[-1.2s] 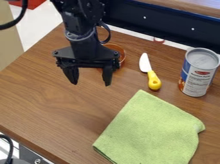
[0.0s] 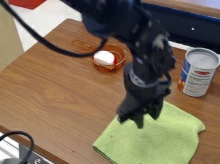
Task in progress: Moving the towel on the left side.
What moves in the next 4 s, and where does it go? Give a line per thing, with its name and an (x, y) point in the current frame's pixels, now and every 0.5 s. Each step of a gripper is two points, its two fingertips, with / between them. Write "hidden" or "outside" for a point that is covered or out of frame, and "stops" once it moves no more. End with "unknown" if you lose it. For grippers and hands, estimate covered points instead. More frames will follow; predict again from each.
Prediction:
green towel: (152, 135) (152, 135) (147, 133) (129, 124) (99, 114) (62, 110) (59, 111) (67, 107) (74, 105)
black robot gripper: (140, 128)/(155, 119) (152, 136)/(158, 132) (148, 136)/(151, 134) (130, 126)/(133, 123) (100, 114)/(104, 112) (64, 110)/(67, 107) (61, 110)/(65, 107) (70, 107)/(73, 104) (76, 98)/(79, 96)

